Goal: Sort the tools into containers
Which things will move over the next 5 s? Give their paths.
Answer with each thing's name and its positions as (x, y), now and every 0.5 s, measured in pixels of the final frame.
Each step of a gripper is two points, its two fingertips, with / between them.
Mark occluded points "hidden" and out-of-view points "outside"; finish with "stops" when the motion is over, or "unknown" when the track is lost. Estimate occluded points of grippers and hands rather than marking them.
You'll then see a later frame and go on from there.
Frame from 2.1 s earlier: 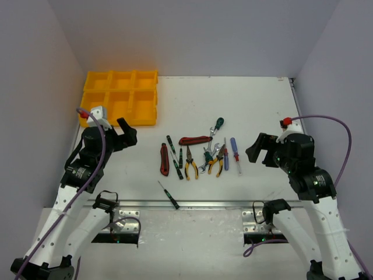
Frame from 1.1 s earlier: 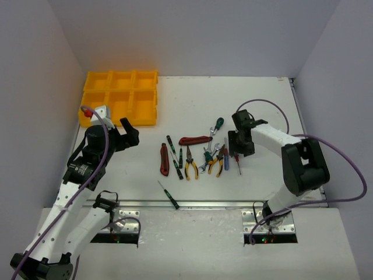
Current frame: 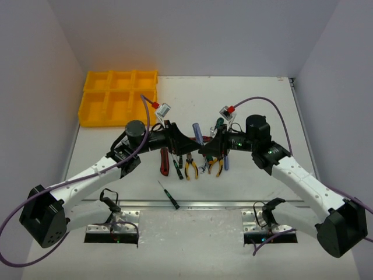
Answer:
blue and red screwdriver: (200, 142) (186, 131) (159, 98) (144, 64) (145, 73) (144, 78) stops
blue and red screwdriver: (226, 157) (226, 157) (226, 157) (226, 157) (226, 157) (226, 157) (226, 157) (226, 157) (225, 153) (223, 146) (205, 150)
robot's left gripper: (193, 138)/(200, 144) (202, 136)/(203, 137) (166, 91)/(169, 90) (134, 49)/(137, 47) (140, 63)/(142, 62) (143, 67)/(146, 66) (137, 72)/(153, 68) (122, 80)/(139, 71) (140, 130)/(158, 126) (157, 140)/(172, 139) (200, 143)/(206, 150)
robot's right gripper: (200, 150)/(201, 149) (195, 154)/(196, 153) (215, 144)/(232, 140) (222, 150)/(240, 145) (220, 155)/(237, 149) (216, 157)/(233, 153) (217, 157)/(235, 154) (223, 151)/(235, 151) (225, 160)/(230, 160) (227, 156)/(230, 156) (204, 159)/(204, 158)

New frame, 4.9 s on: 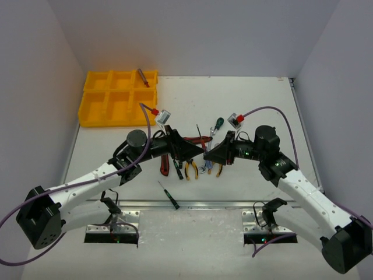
blue and red screwdriver: (205, 150) (206, 146) (154, 91) hidden hidden (143, 83) stops
black and green precision screwdriver: (170, 197) (170, 197) (170, 197) (170, 197) (170, 197) (170, 197) (171, 196) (175, 191) (179, 185) (184, 178) (188, 171)
robot's left gripper: (195, 142)/(203, 149) (212, 140)/(213, 141) (150, 84)/(152, 83) (136, 69)/(138, 68) (137, 73)/(147, 69) (111, 62)/(130, 50) (99, 133)/(121, 126) (83, 143)/(104, 134) (86, 141)/(108, 133) (140, 140)/(153, 141) (174, 149)/(176, 154)
robot's right gripper: (204, 157)/(205, 156) (203, 162)/(206, 154) (227, 143)/(245, 143) (228, 154)/(245, 152) (226, 155)/(245, 152) (211, 156)/(226, 154) (177, 184)/(185, 179) (167, 195)/(174, 190) (169, 194)/(169, 194) (186, 165)/(187, 165) (185, 168)/(185, 167)

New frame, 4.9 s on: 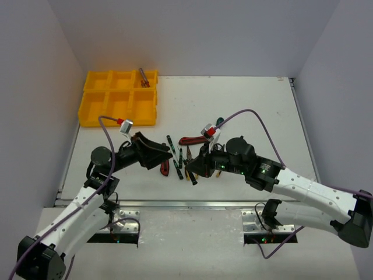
black and green precision screwdriver: (189, 171) (184, 170) (179, 151) (140, 99) (115, 67) (123, 79) (124, 82) stops
robot's left gripper: (169, 146)/(172, 153) (180, 149)/(181, 150) (180, 134)/(180, 134) (125, 71)/(125, 71) (103, 52)/(103, 52) (114, 70)/(120, 67) (88, 38)/(106, 24) (95, 116)/(115, 110) (103, 136)/(123, 131) (105, 136)/(126, 131) (143, 132)/(153, 135)
robot's right gripper: (186, 167)/(186, 167) (181, 168)/(181, 168) (180, 163)/(195, 153) (214, 150)/(233, 144) (214, 160)/(233, 152) (212, 163)/(231, 154) (192, 158)/(210, 150) (170, 146)/(174, 144) (170, 144)/(174, 142) (172, 144)/(172, 144) (176, 130)/(176, 130)

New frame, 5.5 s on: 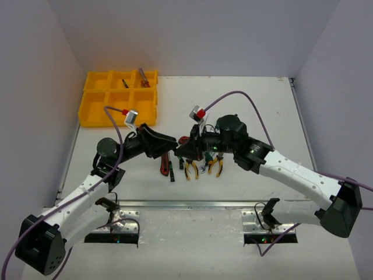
black and green precision screwdriver: (177, 149) (175, 141) (127, 74) (116, 74) (118, 80) (120, 83) stops
black and green precision screwdriver: (181, 158) (181, 158) (181, 158) (181, 158) (181, 158) (181, 158) (181, 158) (179, 158) (177, 156) (175, 153) (160, 134)
robot's left gripper: (176, 138)/(177, 142) (179, 126)/(180, 127) (119, 66)/(121, 64) (112, 67)/(113, 66) (112, 72)/(125, 65) (78, 46)/(98, 33) (104, 128)/(123, 121) (108, 133)/(127, 127) (137, 135)/(148, 133) (171, 141)/(174, 142) (173, 125)/(173, 125)
robot's right gripper: (176, 152)/(176, 152) (176, 157)/(186, 143) (200, 152)/(217, 143) (205, 161)/(222, 150) (198, 162)/(215, 153) (178, 153)/(195, 149) (178, 158)/(184, 157) (179, 158)/(179, 158) (181, 153)/(182, 153) (173, 155)/(173, 155) (172, 155)/(186, 147)

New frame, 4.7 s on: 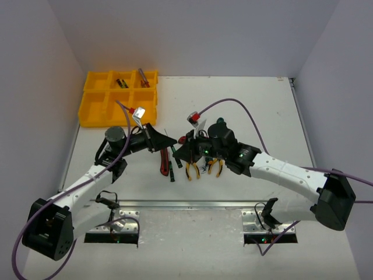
black and green precision screwdriver: (174, 152) (153, 125) (132, 98) (117, 80) (122, 84) stops
black and green precision screwdriver: (171, 169) (171, 169) (171, 169) (171, 169) (171, 169) (172, 169) (174, 165) (177, 159) (174, 157) (150, 110) (123, 85)
robot's left gripper: (176, 141)/(177, 141) (143, 97)/(144, 97) (103, 65)/(104, 64) (109, 72)/(116, 67) (95, 64)/(109, 50) (100, 110)/(119, 103) (109, 130)/(128, 124) (157, 147)/(165, 146) (180, 144)/(180, 144) (147, 100)/(147, 100) (100, 60)/(100, 59)
robot's right gripper: (174, 155)/(174, 155) (189, 149)/(207, 144) (206, 157)/(225, 151) (196, 167)/(214, 160) (174, 167)/(191, 161) (172, 172)/(178, 170) (173, 172)/(173, 172) (176, 162)/(177, 162) (174, 162)/(175, 162) (194, 151)/(213, 146) (208, 156)/(228, 148)

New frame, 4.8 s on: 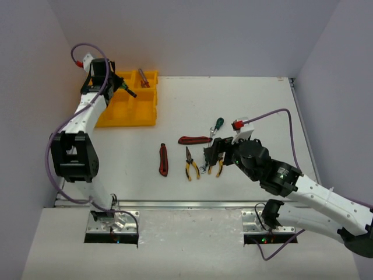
black and green precision screwdriver: (125, 88) (120, 81) (121, 82) stops
stubby green screwdriver: (208, 156) (208, 156) (208, 156) (208, 156) (208, 156) (205, 152) (199, 148) (192, 147) (188, 146) (152, 110) (100, 74)
robot's left gripper: (116, 79)/(116, 79) (106, 66)/(107, 66) (113, 74)/(126, 63) (108, 87)/(123, 79) (119, 133)/(138, 128) (123, 136)/(141, 133) (160, 151)/(168, 148) (185, 147)/(189, 149) (192, 142)/(193, 143) (149, 85)/(152, 83) (94, 70)/(97, 68)
robot's right gripper: (205, 149)/(225, 144) (209, 158)/(229, 150) (213, 155)/(234, 149) (205, 149)/(223, 148) (208, 162)/(216, 160) (209, 162)/(214, 160) (201, 152)/(206, 150) (191, 156)/(193, 154) (188, 158)/(190, 155) (208, 149)/(226, 145) (211, 159)/(228, 154)

